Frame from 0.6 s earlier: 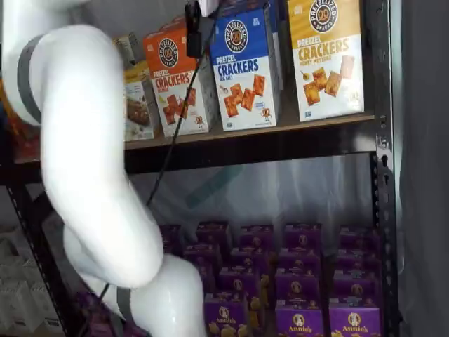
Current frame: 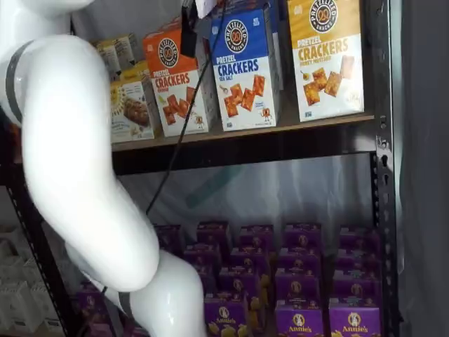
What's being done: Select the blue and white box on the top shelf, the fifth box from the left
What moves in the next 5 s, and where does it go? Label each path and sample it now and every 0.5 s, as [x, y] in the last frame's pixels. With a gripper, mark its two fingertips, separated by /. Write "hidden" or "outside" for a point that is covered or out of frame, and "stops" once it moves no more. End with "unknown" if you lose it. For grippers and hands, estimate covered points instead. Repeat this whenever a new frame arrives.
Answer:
black robot gripper: [187, 55]/[204, 37] [197, 42]/[210, 28] [206, 29]/[215, 20] [215, 19]/[220, 12] [220, 17]/[224, 11] [225, 21]/[229, 15] [228, 29]/[232, 22] [228, 35]/[232, 28] [228, 40]/[232, 32] [229, 43]/[233, 35] [229, 45]/[234, 37]

